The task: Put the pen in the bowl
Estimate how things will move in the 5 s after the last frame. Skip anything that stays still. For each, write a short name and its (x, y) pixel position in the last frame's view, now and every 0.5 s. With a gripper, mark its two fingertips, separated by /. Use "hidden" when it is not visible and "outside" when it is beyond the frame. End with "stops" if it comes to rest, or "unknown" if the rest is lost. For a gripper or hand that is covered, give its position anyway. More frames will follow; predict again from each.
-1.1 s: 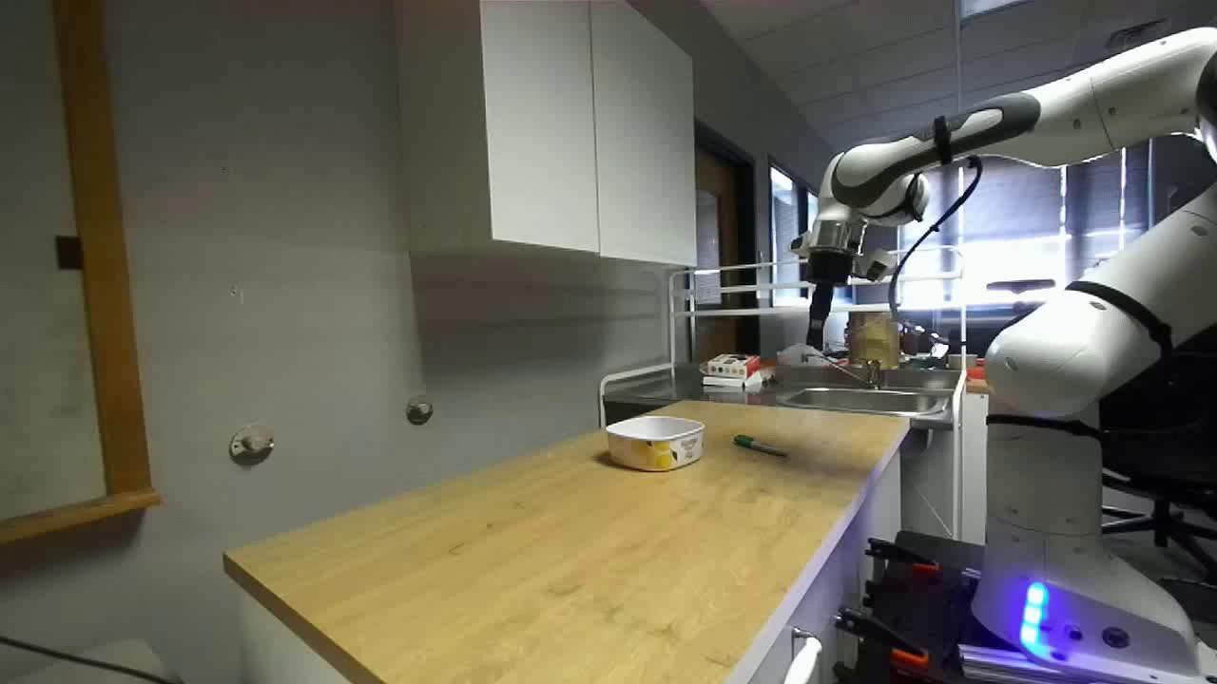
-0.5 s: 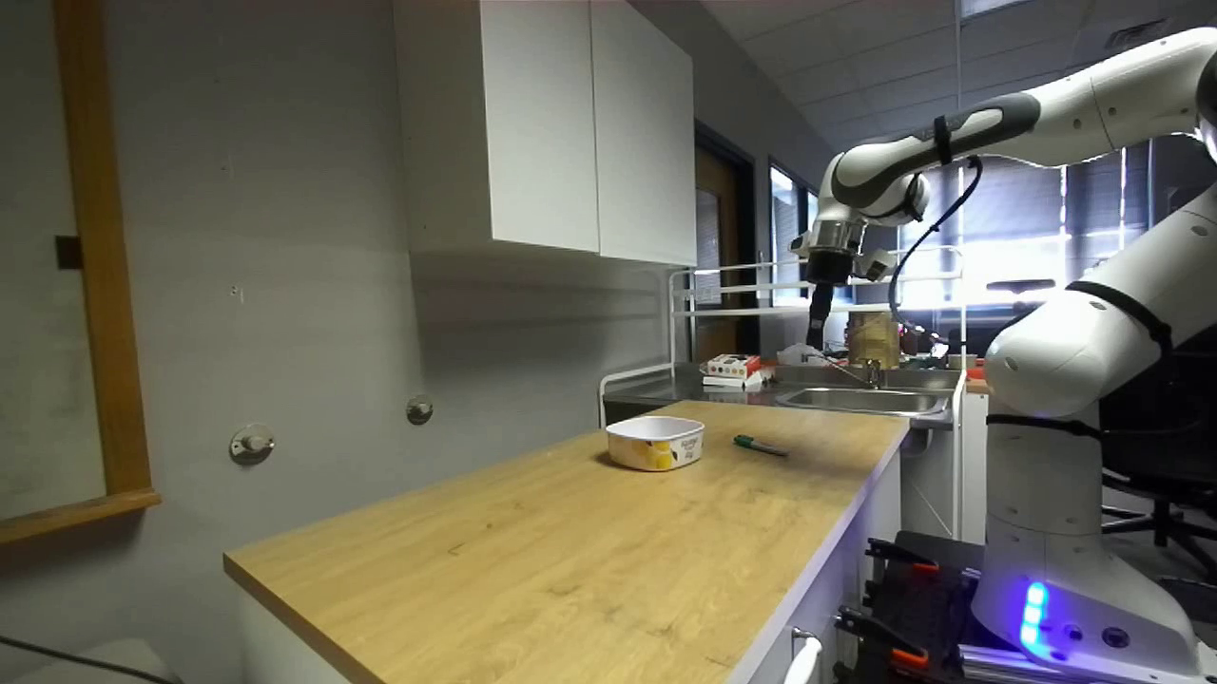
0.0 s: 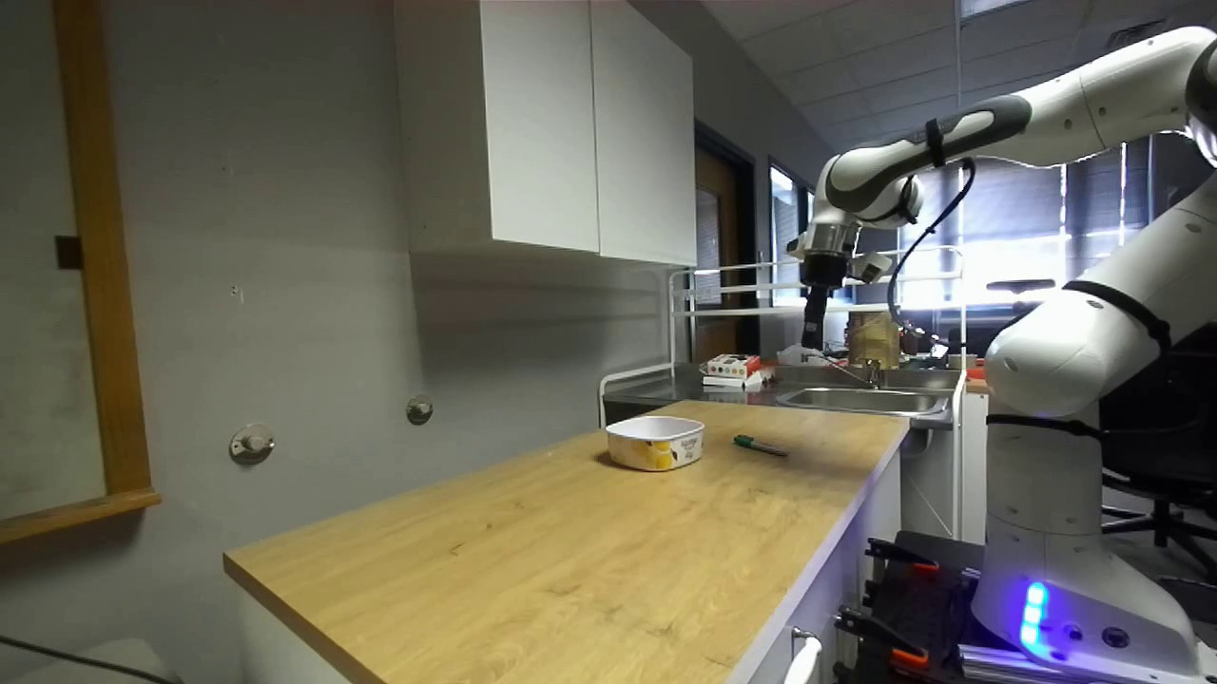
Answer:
green marker pen: (759, 447) (759, 447) (759, 447) (759, 447) (759, 447) (759, 446) (764, 444) (769, 439) (761, 427) (734, 384) (707, 374)
gripper: (807, 348)/(807, 345) (781, 353)/(776, 356) (767, 373)/(755, 379) (778, 406)/(765, 413) (779, 427)/(766, 435) (779, 440)/(766, 448) (771, 440)/(760, 447) (766, 440)/(763, 443) (758, 429)/(755, 431) (732, 386)/(729, 388) (701, 373)/(699, 375)

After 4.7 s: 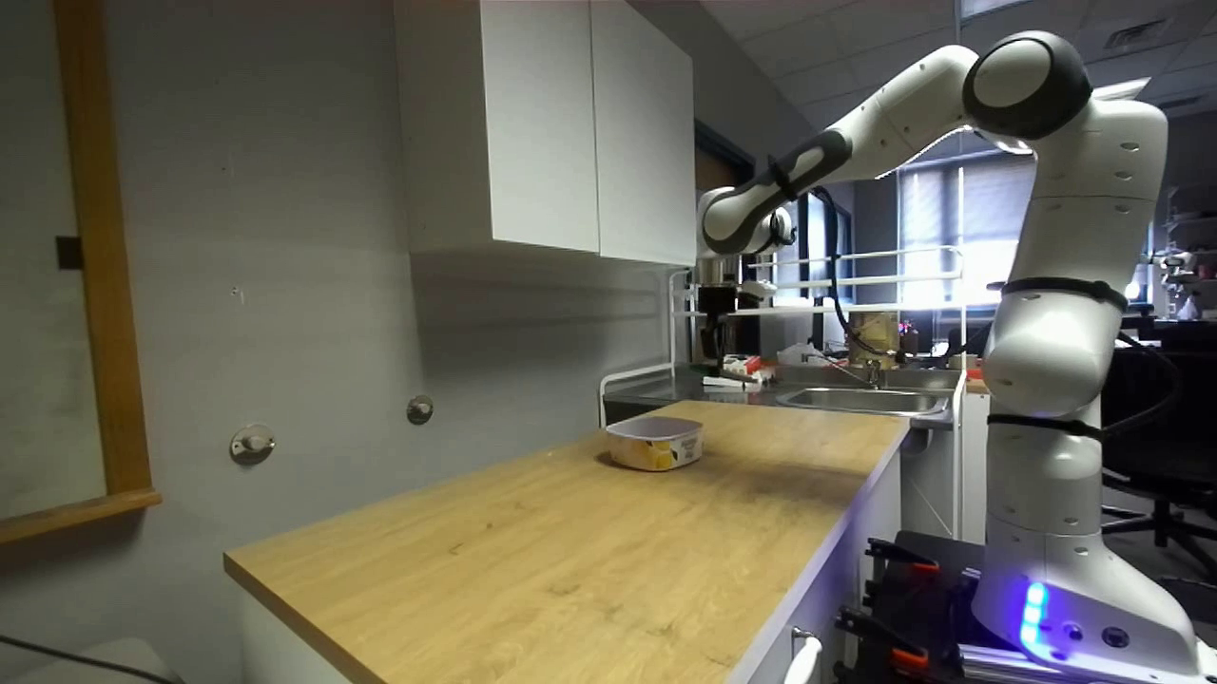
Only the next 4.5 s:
green marker pen: (723, 374) (694, 374) (664, 368) (663, 382) (679, 401) (684, 404) (685, 406) hidden hidden hidden
gripper: (717, 374)/(714, 376) (689, 375)/(687, 377) (658, 369)/(655, 372) (655, 381)/(651, 384) (673, 401)/(670, 404) (681, 405)/(677, 408) (683, 407)/(679, 409) (680, 410)/(676, 414) (683, 403)/(671, 411) (681, 386)/(670, 393)

